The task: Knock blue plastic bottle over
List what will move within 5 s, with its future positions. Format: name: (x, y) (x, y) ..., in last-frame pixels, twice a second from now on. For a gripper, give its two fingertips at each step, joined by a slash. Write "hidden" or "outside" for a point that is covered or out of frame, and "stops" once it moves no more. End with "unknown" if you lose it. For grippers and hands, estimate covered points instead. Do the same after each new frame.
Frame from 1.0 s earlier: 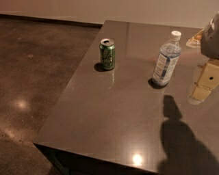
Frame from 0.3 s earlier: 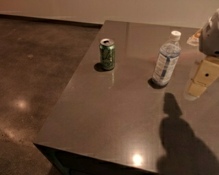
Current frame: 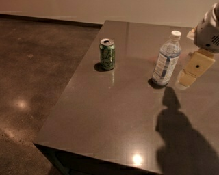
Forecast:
clear plastic bottle with blue label: (167, 61) (167, 61) (167, 61) (167, 61) (167, 61) (166, 60) (167, 58) (169, 56) (169, 59) (168, 65) (166, 69)
robot gripper: (180, 87)/(188, 37) (178, 78)/(192, 41) (174, 73)/(190, 45) (166, 70)/(181, 47) (157, 69)/(172, 49) (156, 63)/(166, 52) (156, 61)/(164, 52) (157, 60)/(164, 51) (157, 65)/(163, 55) (156, 71)/(161, 61) (155, 76)/(159, 65)

